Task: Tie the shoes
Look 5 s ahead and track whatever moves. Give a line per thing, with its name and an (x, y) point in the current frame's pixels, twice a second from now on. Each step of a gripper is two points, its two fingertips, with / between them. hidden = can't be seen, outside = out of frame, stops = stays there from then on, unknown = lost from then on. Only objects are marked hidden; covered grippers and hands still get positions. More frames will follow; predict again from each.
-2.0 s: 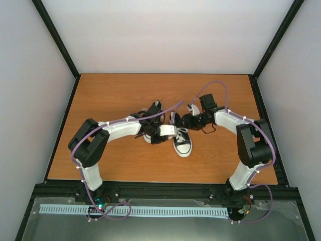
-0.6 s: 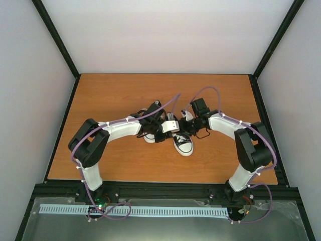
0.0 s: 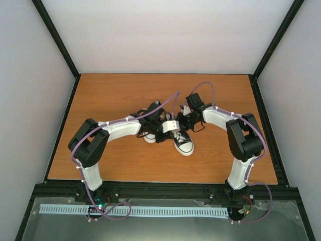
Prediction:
robot's left gripper: (174, 138)/(174, 138) (170, 133)/(170, 133) (170, 132)/(170, 133) (169, 132)/(169, 132) (169, 132)/(169, 132) (168, 133)/(168, 135) (166, 134)/(165, 140) (178, 121)/(179, 125) (177, 128)/(178, 130) (175, 129)/(176, 131) (177, 124)/(180, 129)
robot's right gripper: (172, 127)/(175, 128) (172, 125)/(176, 127) (174, 131)/(178, 132) (177, 135)/(178, 135) (177, 141)/(177, 141) (176, 142)/(181, 143) (183, 125)/(189, 128) (179, 122)/(183, 125) (179, 126)/(179, 126) stops

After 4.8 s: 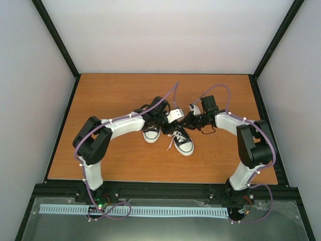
robot's left gripper: (177, 123)/(180, 129) (176, 126)/(177, 129) (175, 126)/(178, 131) (164, 124)/(166, 133) (168, 131)/(170, 140) (171, 133)/(171, 133) (173, 138)/(173, 139) (167, 127)/(168, 129) (169, 122)/(169, 123) (170, 123)/(171, 124) (171, 125)/(171, 126)
robot's right gripper: (179, 124)/(180, 125) (179, 122)/(179, 122) (179, 123)/(179, 123) (178, 123)/(178, 124) (178, 124)/(178, 124) (178, 124)/(179, 124) (179, 128)/(180, 128) (175, 122)/(177, 123) (172, 120)/(176, 122) stops

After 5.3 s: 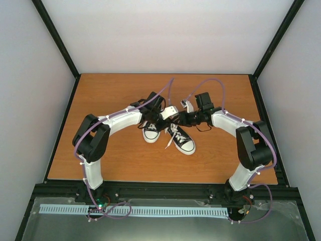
robot's left gripper: (171, 125)/(171, 126) (172, 123)/(173, 124) (171, 121)/(173, 129) (176, 128)/(176, 138) (176, 128)/(177, 137) (178, 129)/(179, 133) (176, 131)/(176, 133) stops
robot's right gripper: (171, 122)/(175, 123) (170, 126)/(175, 126) (173, 130)/(178, 130) (175, 130)/(181, 130) (178, 130)/(179, 131) (178, 130)/(179, 130) (178, 130)/(178, 130) (180, 129)/(181, 129) (181, 130)/(181, 130) stops

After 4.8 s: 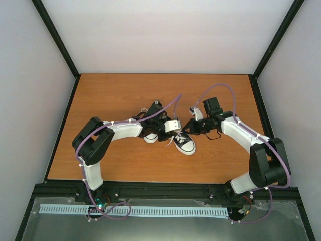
robot's left gripper: (176, 133)/(176, 134) (176, 133)/(176, 134) (175, 133)/(176, 134) (175, 134)/(176, 134) (176, 134)/(176, 134) (175, 133)/(175, 137) (171, 128)/(172, 136) (168, 136)/(169, 144) (171, 138)/(171, 138) (167, 140)/(167, 140) (168, 141)/(168, 141)
robot's right gripper: (182, 130)/(183, 130) (182, 130)/(183, 130) (182, 130)/(183, 130) (183, 130)/(183, 130) (183, 130)/(183, 130) (183, 128)/(183, 129) (182, 129)/(182, 129) (182, 129)/(183, 129) (182, 129)/(183, 129) (181, 130)/(186, 130) (180, 136)/(184, 138)

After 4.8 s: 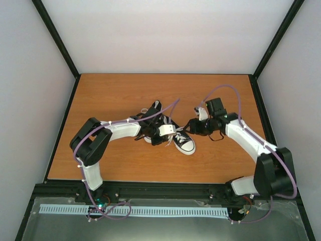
robot's left gripper: (168, 140)/(168, 140) (169, 140)/(169, 140) (170, 138)/(171, 138) (169, 140)/(169, 140) (166, 141)/(166, 141) (163, 139)/(163, 139) (163, 137)/(163, 137) (163, 136)/(163, 136) stops
robot's right gripper: (184, 130)/(190, 131) (173, 133)/(176, 135) (171, 134)/(174, 136) (172, 132)/(174, 133) (174, 131)/(176, 133) (174, 132)/(177, 134) (174, 134)/(177, 135) (174, 135)/(177, 136) (175, 137)/(177, 137) (178, 138)/(178, 138) (181, 142)/(181, 142)

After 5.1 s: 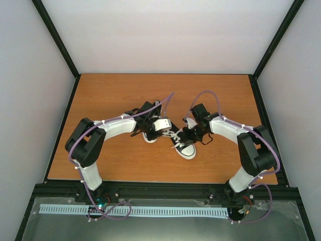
robot's left gripper: (161, 134)/(161, 134) (162, 135)/(162, 135) (163, 136)/(163, 136) (162, 135)/(162, 135) (163, 130)/(163, 130) (163, 126)/(163, 126) (163, 124)/(163, 124) (163, 124)/(163, 124) (160, 134)/(160, 134) (160, 139)/(160, 139) (159, 138)/(160, 143)
robot's right gripper: (180, 142)/(181, 142) (179, 139)/(184, 140) (180, 128)/(187, 131) (178, 128)/(182, 130) (181, 135)/(181, 135) (184, 143)/(185, 143) (184, 145)/(185, 145) (184, 142)/(185, 142) (187, 135)/(187, 135) (188, 136)/(188, 136) (187, 137)/(190, 138)

